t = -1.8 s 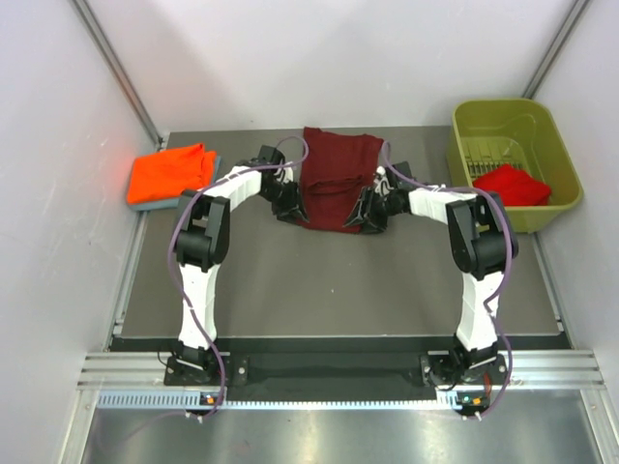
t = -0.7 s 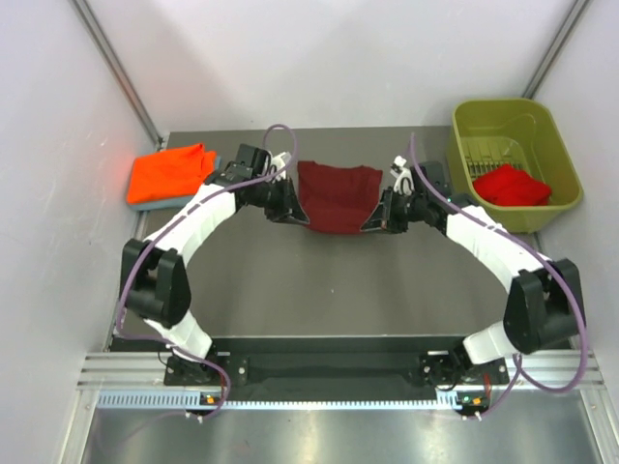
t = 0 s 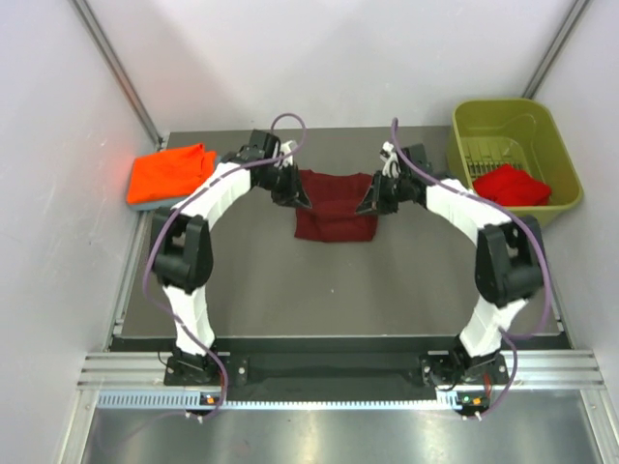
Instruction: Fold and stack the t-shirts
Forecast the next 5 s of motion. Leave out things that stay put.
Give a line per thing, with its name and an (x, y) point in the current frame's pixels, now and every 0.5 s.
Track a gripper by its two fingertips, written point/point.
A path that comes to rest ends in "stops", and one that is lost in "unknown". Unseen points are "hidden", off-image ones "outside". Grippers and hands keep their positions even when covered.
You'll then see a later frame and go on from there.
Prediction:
dark red t-shirt: (337, 206) (337, 198) (337, 196) (337, 195) (337, 194) (337, 194) (337, 193) (337, 193) (337, 193) (337, 193) (326, 194)
robot's left gripper: (309, 207)/(310, 206) (310, 178)/(311, 178) (303, 175)/(313, 174) (290, 165)/(304, 162) (325, 196)/(330, 195) (320, 213)/(323, 212) (314, 211)/(324, 208) (276, 189)/(293, 183) (297, 188)/(310, 180) (315, 189)/(320, 184) (314, 191)/(314, 191)
robot's right gripper: (359, 211)/(360, 212) (354, 181)/(355, 181) (350, 175)/(360, 179) (347, 157)/(359, 162) (331, 181)/(340, 185) (327, 177)/(335, 181) (331, 166)/(339, 170) (333, 170)/(341, 174) (330, 171)/(339, 175) (328, 172)/(337, 176) (331, 167)/(345, 171)

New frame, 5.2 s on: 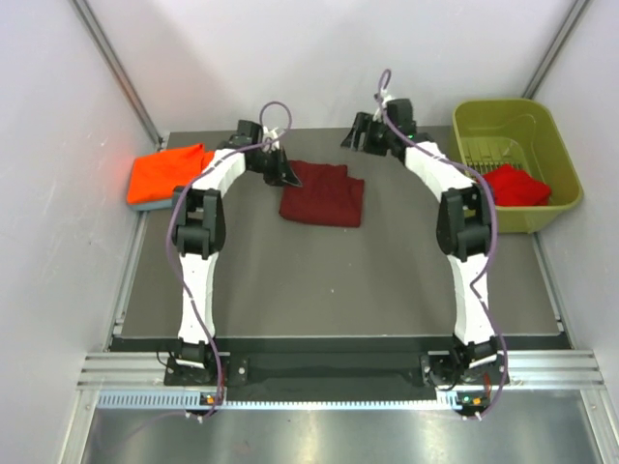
dark red t-shirt: (322, 194) (241, 172) (215, 164) (194, 158) (183, 157) (179, 160) (178, 166) (171, 164) (167, 168) (163, 172) (161, 174)
robot's left gripper: (299, 185)/(299, 185) (231, 160)/(231, 160) (198, 152)/(198, 152) (187, 142)/(187, 142) (167, 140)/(167, 140) (151, 139)/(151, 139) (157, 147)/(157, 147) (150, 146)/(150, 146) (135, 136)/(155, 140) (263, 111)/(292, 120) (236, 124)/(270, 128)
robot's right gripper: (343, 146)/(361, 149) (358, 147)/(376, 151) (356, 149)/(374, 153) (356, 155)/(373, 159) (355, 156)/(372, 161) (356, 158)/(373, 163) (357, 161)/(373, 167) (357, 162)/(374, 168) (357, 164)/(374, 170) (365, 151)/(390, 156) (397, 114)/(431, 117)

